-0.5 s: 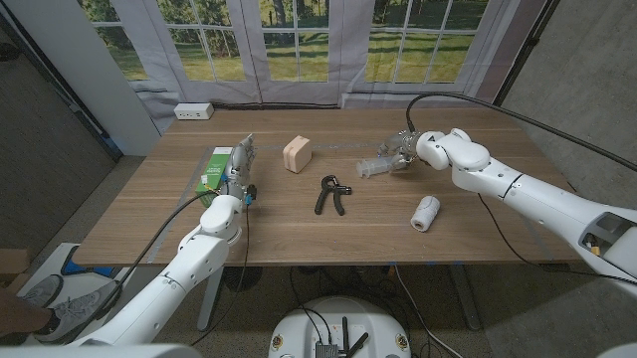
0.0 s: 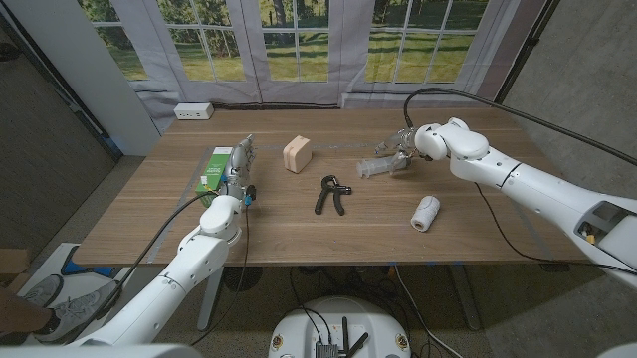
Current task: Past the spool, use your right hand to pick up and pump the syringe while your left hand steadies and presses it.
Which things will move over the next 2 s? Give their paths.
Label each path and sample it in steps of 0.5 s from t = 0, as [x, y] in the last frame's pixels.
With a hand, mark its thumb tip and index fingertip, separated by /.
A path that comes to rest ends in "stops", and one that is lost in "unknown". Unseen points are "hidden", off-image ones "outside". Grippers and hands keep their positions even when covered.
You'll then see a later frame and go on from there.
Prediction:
right robot hand: [390, 173]/[375, 152] [390, 174]/[372, 146] [389, 167]/[372, 140] [386, 158]/[374, 132] [384, 149]/[375, 125]

